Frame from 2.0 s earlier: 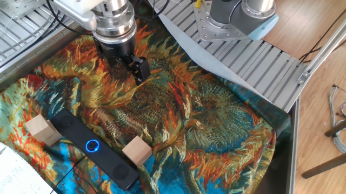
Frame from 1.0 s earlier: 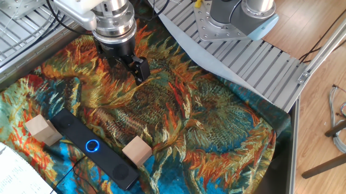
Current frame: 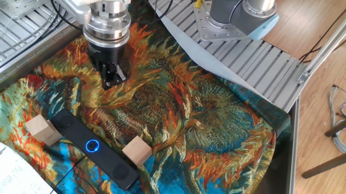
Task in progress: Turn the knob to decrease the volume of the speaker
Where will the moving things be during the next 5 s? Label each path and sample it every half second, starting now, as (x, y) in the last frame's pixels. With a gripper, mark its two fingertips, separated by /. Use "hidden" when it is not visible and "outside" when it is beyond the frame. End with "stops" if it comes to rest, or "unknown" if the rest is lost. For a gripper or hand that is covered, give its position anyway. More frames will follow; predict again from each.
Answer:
gripper: (108, 86)/(108, 86) (114, 81)/(113, 81) (123, 76)/(122, 75) (125, 81)/(121, 80) (114, 86)/(111, 85) (123, 90)/(103, 83) (114, 92)/(109, 90) (113, 100)/(104, 95) (112, 103)/(105, 99) (111, 101)/(103, 97) (105, 104)/(93, 99)

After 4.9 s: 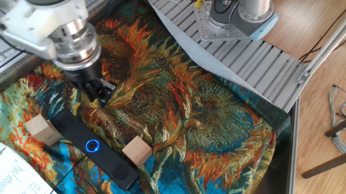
gripper: (106, 102)/(94, 98) (100, 113)/(88, 108) (96, 124)/(83, 119) (94, 135)/(80, 130) (92, 141)/(78, 137) (93, 141)/(80, 137) (97, 140)/(84, 136) (97, 142)/(83, 137) (96, 143)/(80, 138) (97, 145)/(81, 141) (98, 147)/(82, 143)

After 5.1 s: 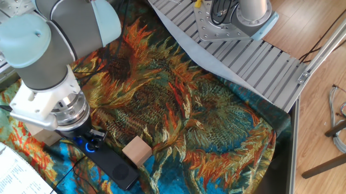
gripper: (98, 148)/(82, 143) (99, 148)/(85, 144) (99, 146)/(88, 143) (99, 146)/(89, 143) (98, 144)/(87, 141) (99, 143)/(88, 141) (99, 140)/(87, 140) (101, 138)/(90, 139) (103, 136)/(91, 140) (99, 134)/(88, 140) (98, 136)/(88, 144)

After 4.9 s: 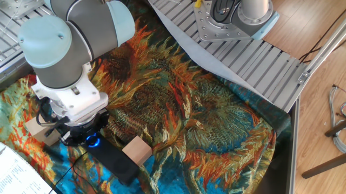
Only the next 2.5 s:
gripper: (98, 135)/(88, 142) (97, 137)/(88, 146) (94, 133)/(82, 148) (92, 132)/(79, 148) (87, 131)/(84, 133) (85, 123)/(84, 123)

